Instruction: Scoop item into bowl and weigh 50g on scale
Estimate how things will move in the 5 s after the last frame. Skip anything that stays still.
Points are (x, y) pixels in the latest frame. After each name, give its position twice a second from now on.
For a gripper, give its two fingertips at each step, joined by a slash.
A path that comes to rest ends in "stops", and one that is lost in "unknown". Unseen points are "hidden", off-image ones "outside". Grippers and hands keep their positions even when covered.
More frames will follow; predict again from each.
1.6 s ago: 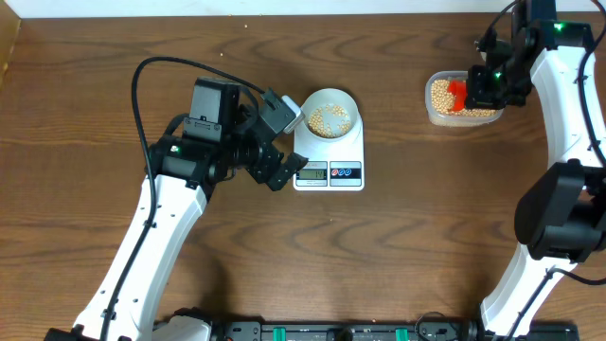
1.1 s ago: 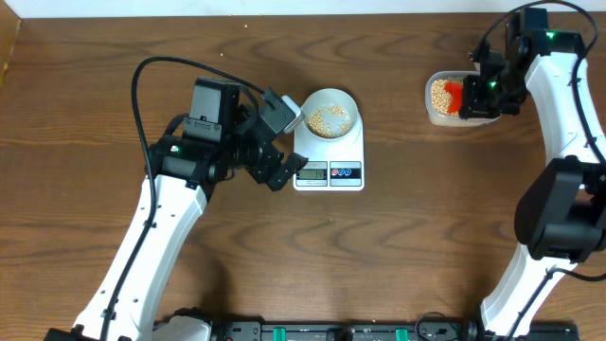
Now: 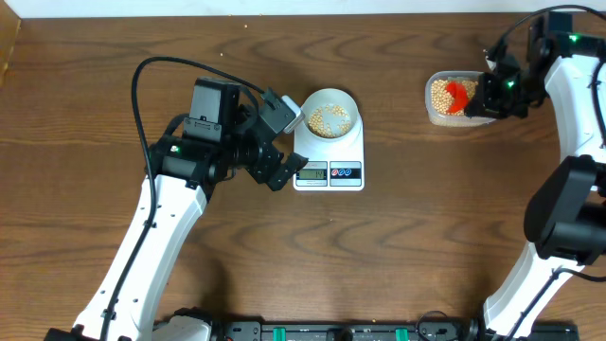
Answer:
red scoop: (457, 97) (457, 97) (457, 97) (457, 97) (458, 95) (460, 94) (458, 93) (458, 93) (457, 93) (455, 90) (450, 85)

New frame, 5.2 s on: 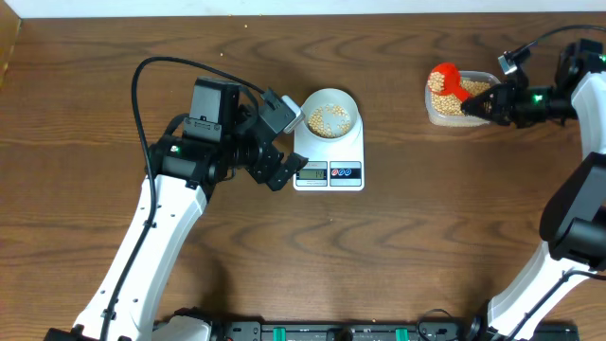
red scoop: (447, 82) (395, 81) (347, 92) (336, 106) (338, 103) (339, 102) (338, 101) (332, 103) (330, 101) (341, 76) (358, 40)
robot's right gripper: (463, 107)/(463, 107) (414, 106)/(414, 106) (372, 115)/(372, 115) (362, 126)/(362, 126) (362, 123)/(362, 123) (363, 120)/(363, 120) (363, 119)/(363, 119) (357, 123)/(357, 123) (355, 118)/(355, 118) (356, 117)/(356, 117) (387, 69)/(387, 69)

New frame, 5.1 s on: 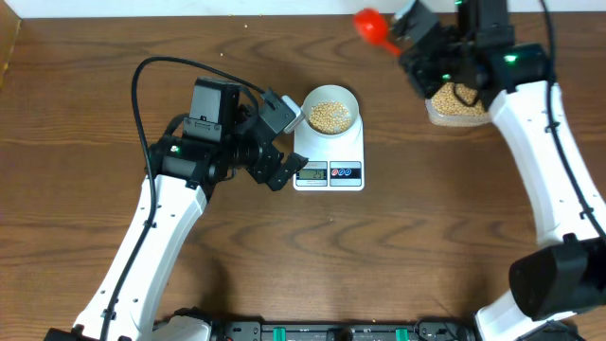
red scoop: (375, 29) (448, 23) (485, 48) (483, 63) (482, 79) (479, 90) (476, 94) (475, 94) (469, 94) (462, 93) (457, 93)
robot's right gripper: (404, 60)/(404, 60) (468, 56)/(468, 56) (498, 86)/(498, 86) (508, 115)/(508, 115) (491, 116)/(491, 116) (483, 115)/(483, 115) (481, 121)/(481, 121) (480, 119)/(480, 119) (471, 119)/(471, 119) (463, 116)/(463, 116) (456, 120)/(456, 120)

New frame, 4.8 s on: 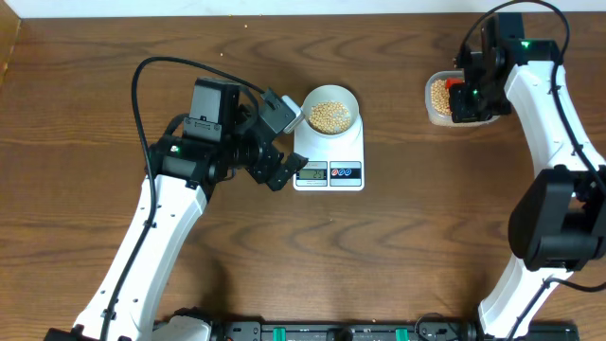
red scoop: (458, 93) (456, 94) (454, 96) (452, 97) (453, 97) (458, 96) (463, 92) (459, 89) (445, 81) (419, 71) (381, 74)
robot's right gripper: (459, 116)/(459, 116) (454, 125)/(454, 125) (456, 123)/(456, 123) (460, 123)/(460, 123) (463, 122)/(463, 122) (468, 121)/(468, 121) (478, 118)/(478, 118) (471, 115)/(471, 115) (459, 113)/(459, 113) (433, 101)/(433, 101) (390, 99)/(390, 99)

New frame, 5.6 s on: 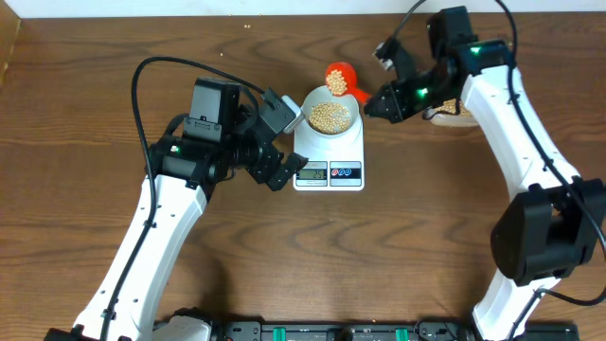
red scoop: (344, 81) (342, 88) (340, 94) (340, 94) (337, 92) (364, 79) (414, 55) (464, 31) (483, 35) (487, 38) (494, 57)
robot's right gripper: (367, 110)/(367, 110) (363, 116)/(363, 116) (360, 122)/(360, 122) (364, 119)/(364, 119) (363, 117)/(363, 117) (353, 108)/(353, 108) (427, 63)/(427, 63) (473, 62)/(473, 62) (486, 71)/(486, 71) (488, 75)/(488, 75) (489, 86)/(489, 86)

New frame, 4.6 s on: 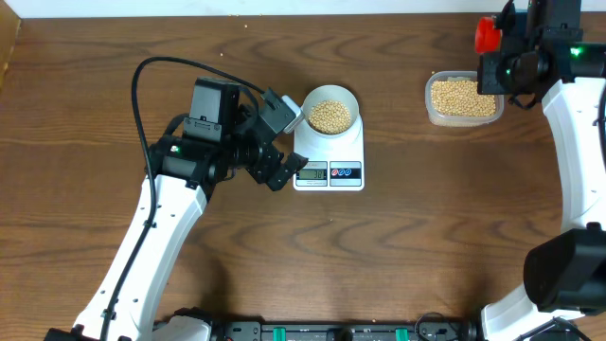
red scoop: (488, 38) (495, 62) (499, 80) (488, 90) (482, 93) (476, 94) (469, 95) (461, 95) (455, 95) stops
robot's right gripper: (488, 74)/(488, 74) (492, 93)/(492, 93) (493, 115)/(493, 115) (481, 119)/(481, 119) (477, 122)/(477, 122) (474, 122)/(474, 122) (464, 123)/(464, 123) (458, 120)/(458, 120) (452, 122)/(452, 122) (454, 122)/(454, 122) (459, 123)/(459, 123)

